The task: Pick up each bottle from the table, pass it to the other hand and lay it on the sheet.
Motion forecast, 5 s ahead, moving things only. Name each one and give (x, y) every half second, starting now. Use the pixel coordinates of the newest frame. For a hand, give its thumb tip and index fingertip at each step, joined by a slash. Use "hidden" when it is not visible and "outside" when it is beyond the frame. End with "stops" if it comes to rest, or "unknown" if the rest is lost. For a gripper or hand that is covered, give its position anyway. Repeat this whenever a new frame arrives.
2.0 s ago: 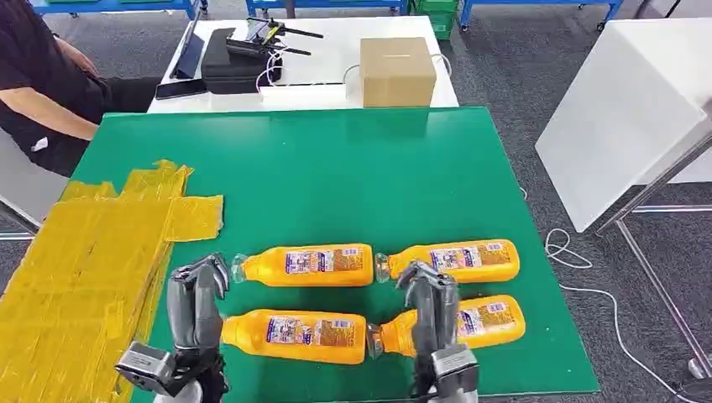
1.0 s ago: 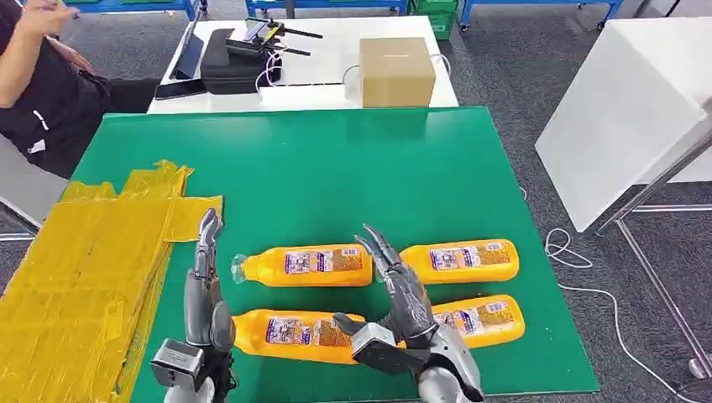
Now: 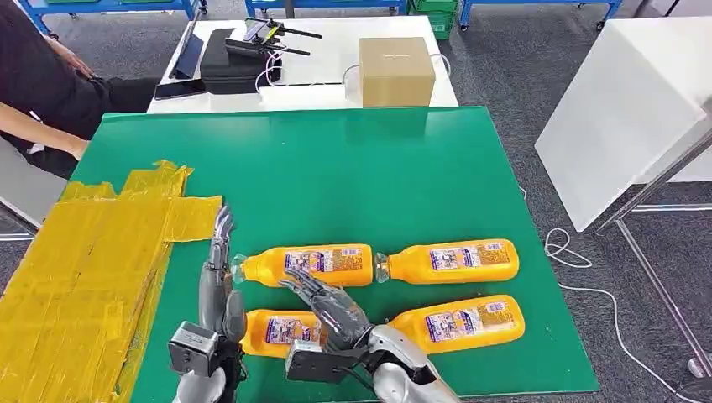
orange detergent bottle: (291, 335) (296, 335) (303, 321) (321, 318) (329, 306) (312, 311) (304, 304) (309, 293) (304, 287) (286, 282) (263, 286)
orange detergent bottle: (449, 326) (455, 326) (466, 324) (484, 321) (490, 322) stops
left robot hand: (236, 292)/(228, 209) (233, 292)/(225, 208) (225, 291)/(218, 210) (220, 287)/(216, 207) (198, 279)/(188, 205) (169, 279)/(151, 220) (202, 292)/(186, 237) (239, 301)/(225, 245) (247, 306)/(237, 250) (251, 310)/(243, 252) (252, 311)/(243, 246)
right robot hand: (298, 343)/(280, 283) (298, 363)/(284, 296) (313, 352)/(298, 293) (330, 344)/(315, 295) (343, 335)/(328, 282) (329, 351)/(323, 286) (318, 352)/(322, 279) (318, 341)/(327, 268) (313, 334)/(322, 262) (302, 329)/(301, 258) (285, 330)/(276, 263)
human hand on the left: (102, 148)/(111, 161) (102, 148)/(111, 161) (104, 149)/(113, 162) (105, 149)/(113, 163) (57, 65)/(45, 59) (97, 81)/(92, 85) (140, 120)/(146, 137) stops

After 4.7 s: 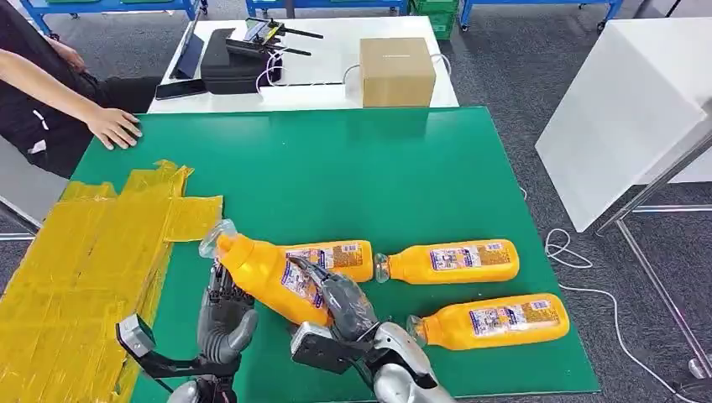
orange detergent bottle: (276, 281) (254, 289) (234, 307) (233, 310) (227, 305) (212, 290) (182, 269) (114, 241) (136, 258) (145, 255) (155, 248)
left robot hand: (253, 312)/(244, 252) (251, 311)/(243, 242) (251, 316)/(245, 259) (251, 317)/(245, 269) (245, 312)/(237, 272) (238, 294)/(219, 255) (217, 267)/(182, 232) (159, 258)/(138, 202) (174, 259)/(177, 221) (181, 256)/(186, 220) (193, 243)/(199, 203)
right robot hand: (296, 327)/(289, 257) (278, 332)/(267, 267) (263, 350)/(245, 281) (262, 351)/(242, 282) (269, 346)/(255, 275) (289, 333)/(292, 257) (317, 317)/(332, 238) (340, 291)/(346, 221) (334, 273)/(336, 205) (318, 273)/(319, 216) (312, 282)/(311, 233)

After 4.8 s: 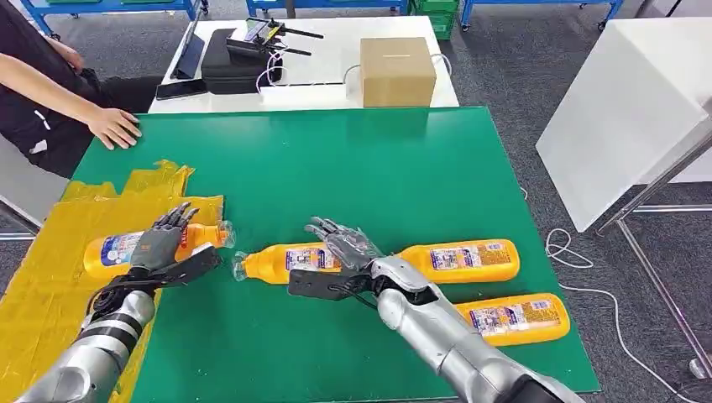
orange detergent bottle: (156, 247) (155, 250) (155, 250) (155, 250) (155, 250) (155, 250) (154, 230) (154, 183) (156, 139) (159, 95) (159, 86)
orange detergent bottle: (306, 263) (306, 263) (310, 262) (309, 255) (291, 238) (268, 221) (217, 228) (168, 259) (164, 271) (160, 282) (144, 281)
left robot hand: (189, 247)/(197, 209) (198, 237)/(201, 193) (122, 207)/(159, 159) (106, 212)/(145, 166) (140, 242)/(164, 200) (181, 267)/(194, 221) (211, 277)/(221, 216) (207, 282)/(217, 215) (204, 292)/(205, 233) (202, 302)/(194, 252) (177, 301)/(169, 253)
right robot hand: (307, 281)/(306, 228) (318, 284)/(318, 240) (330, 283)/(327, 242) (329, 278)/(326, 237) (318, 277)/(317, 220) (300, 269)/(301, 204) (257, 276)/(257, 210) (219, 305)/(210, 235) (220, 316)/(195, 243) (222, 326)/(180, 251) (265, 321)/(231, 246)
human hand on the left: (137, 120)/(141, 135) (137, 120)/(140, 135) (138, 121)/(141, 136) (138, 121)/(141, 136) (127, 126)/(134, 142) (126, 169)/(124, 189) (132, 212)/(114, 236) (133, 170)/(123, 191) (150, 127)/(151, 148) (166, 84)/(179, 104) (167, 77)/(182, 95)
human hand on the right: (73, 66)/(86, 70) (73, 66)/(86, 71) (75, 67)/(87, 72) (75, 67)/(87, 72) (84, 71)/(96, 78) (90, 75)/(104, 83) (96, 79)/(110, 85) (101, 79)/(116, 86) (102, 77)/(116, 83) stops

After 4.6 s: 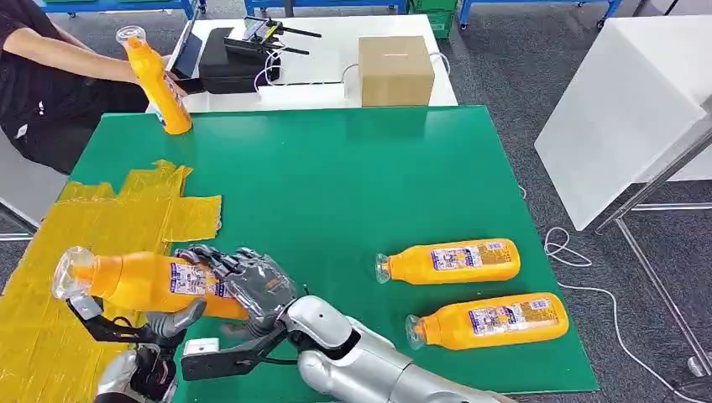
orange detergent bottle: (159, 284) (140, 280) (121, 276) (107, 279) (116, 290) (126, 286) (132, 283) (132, 282) (132, 282) (104, 257) (81, 166)
left robot hand: (201, 304)/(191, 256) (171, 300)/(164, 252) (140, 297)/(136, 249) (117, 298)/(118, 252) (127, 303)/(129, 257) (140, 300)/(137, 247) (139, 296)/(136, 237) (118, 290)/(124, 224) (102, 286)/(115, 215) (103, 287)/(117, 216) (106, 281)/(120, 210)
right robot hand: (222, 328)/(177, 253) (276, 319)/(244, 244) (330, 309)/(311, 236) (401, 310)/(389, 235) (475, 336)/(451, 259) (505, 352)/(472, 278) (522, 366)/(487, 293) (521, 376)/(492, 303) (525, 381)/(503, 307) (526, 369)/(512, 298) (522, 351)/(510, 289)
human hand on the left: (169, 76)/(185, 96) (167, 78)/(182, 95) (164, 80)/(178, 95) (170, 83)/(182, 96) (181, 86)/(191, 97) (175, 84)/(185, 96) (160, 98)/(170, 111) (133, 138)/(140, 150) (103, 201)/(95, 224) (84, 232)/(64, 263) (62, 170)/(57, 195)
human hand on the right: (102, 73)/(116, 79) (100, 73)/(114, 79) (97, 73)/(112, 78) (95, 75)/(112, 79) (100, 82)/(117, 85) (104, 86)/(120, 92) (108, 89)/(123, 96) stops

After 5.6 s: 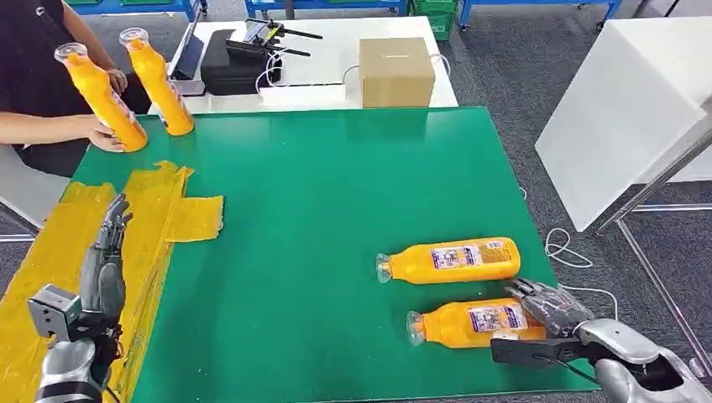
orange detergent bottle: (105, 100) (125, 91) stops
orange detergent bottle: (489, 323) (484, 314) (482, 314) (376, 271) (336, 200) (266, 228) (229, 251) (212, 263) (191, 261) (138, 256) (109, 274)
left robot hand: (111, 265)/(123, 197) (123, 253)/(137, 187) (122, 254)/(141, 189) (150, 285)/(169, 217) (219, 267)/(228, 217) (236, 260)/(236, 211) (225, 268)/(233, 215) (219, 273)/(233, 230) (199, 274)/(215, 236) (152, 279)/(160, 229) (138, 296)/(145, 246)
right robot hand: (514, 343)/(506, 289) (514, 334)/(508, 289) (512, 337)/(503, 291) (400, 306)/(397, 240) (363, 247)/(367, 189) (303, 259)/(302, 211) (276, 279)/(271, 231) (263, 289)/(257, 240) (278, 287)/(274, 233) (318, 283)/(316, 214) (361, 273)/(356, 199)
human hand on the left: (110, 120)/(122, 146) (126, 112)/(139, 134) (119, 107)/(129, 126) (138, 97)/(151, 109) stops

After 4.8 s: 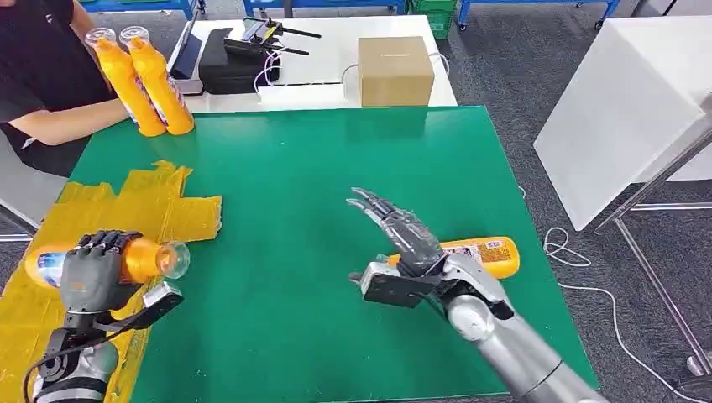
orange detergent bottle: (105, 264) (115, 289) (152, 259) (151, 261) (150, 263) (150, 263) (140, 257) (76, 188) (77, 112) (97, 95) (106, 93)
orange detergent bottle: (449, 260) (449, 260) (452, 262) (462, 270) (472, 278) (475, 275) (459, 269) (405, 253) (316, 228) (260, 232) (249, 236)
left robot hand: (131, 289)/(139, 235) (147, 305)/(155, 262) (165, 281)/(174, 235) (160, 276)/(162, 224) (156, 272)/(150, 214) (156, 267)/(152, 208) (157, 263)/(166, 206) (154, 279)/(175, 225) (198, 292)/(215, 244) (234, 290)/(240, 245) (242, 290)/(245, 248)
right robot hand: (349, 277)/(347, 200) (378, 267)/(368, 197) (400, 259)/(386, 198) (444, 281)/(436, 227) (487, 302)/(486, 256) (494, 303)/(497, 258) (481, 298)/(485, 256) (431, 295)/(433, 243) (345, 278)/(353, 216) (299, 279)/(300, 219) (290, 281)/(290, 224)
human hand on the left: (140, 101)/(154, 112) (140, 101)/(154, 112) (150, 100)/(164, 111) (148, 98)/(161, 109) (146, 96)/(159, 107) (80, 113)/(101, 123) (92, 211)/(100, 221) (75, 190)/(82, 214) (87, 139)/(105, 159) (108, 126)/(124, 144) (115, 123)/(130, 143)

